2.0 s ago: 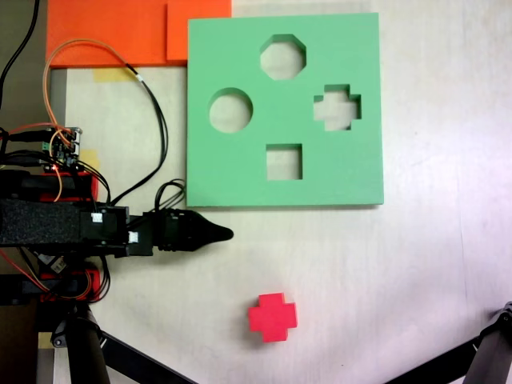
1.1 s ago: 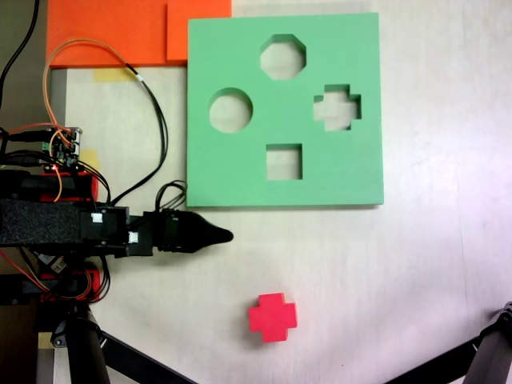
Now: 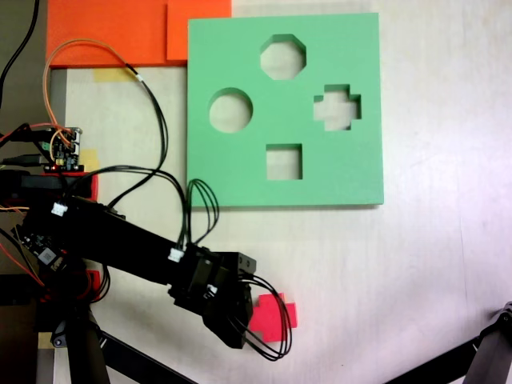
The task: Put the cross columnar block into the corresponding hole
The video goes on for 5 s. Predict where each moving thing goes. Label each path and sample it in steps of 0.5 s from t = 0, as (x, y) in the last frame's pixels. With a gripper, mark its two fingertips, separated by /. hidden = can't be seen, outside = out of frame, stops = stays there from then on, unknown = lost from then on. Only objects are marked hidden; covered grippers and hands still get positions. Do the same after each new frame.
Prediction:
red cross-shaped block: (273, 318) (273, 318) (273, 318) (273, 318) (274, 317) (264, 318) (277, 242) (281, 175) (325, 114) (331, 98) (335, 99)
black robot gripper: (251, 274)/(240, 344) (266, 290)/(258, 377) (273, 293)/(268, 371) (276, 295)/(274, 370) (274, 296)/(275, 338) (265, 294)/(263, 338) (269, 216)/(264, 264) (272, 147)/(268, 195) (310, 91)/(310, 138) (317, 78)/(317, 124) (319, 79)/(320, 124)

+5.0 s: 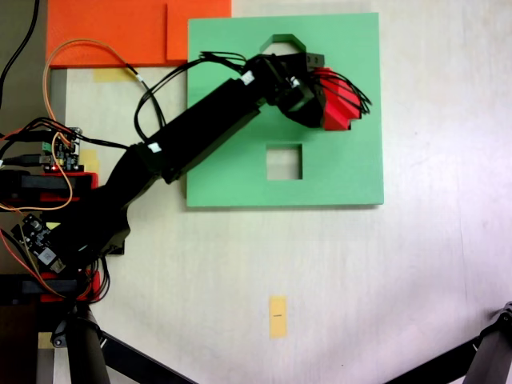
black robot gripper: (319, 79)/(320, 124) (320, 78)/(321, 123) (321, 77)/(323, 122) (314, 79)/(314, 125) (321, 83)/(320, 130) (328, 82)/(334, 128) (328, 77)/(338, 124) (329, 71)/(340, 117) (329, 76)/(343, 122) (332, 75)/(346, 120) (335, 77)/(348, 123)

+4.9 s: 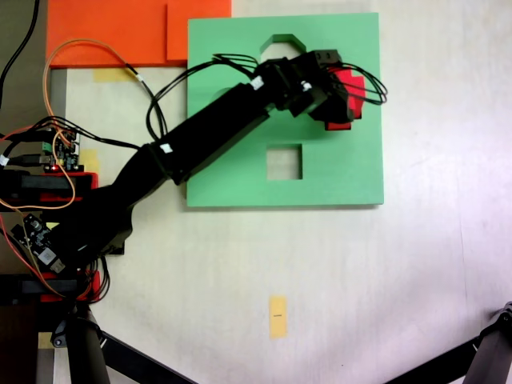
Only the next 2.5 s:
black robot gripper: (334, 76)/(348, 120) (335, 79)/(346, 135) (319, 62)/(334, 140) (283, 124)/(295, 173) (248, 217)/(251, 224) (234, 231)/(235, 231)

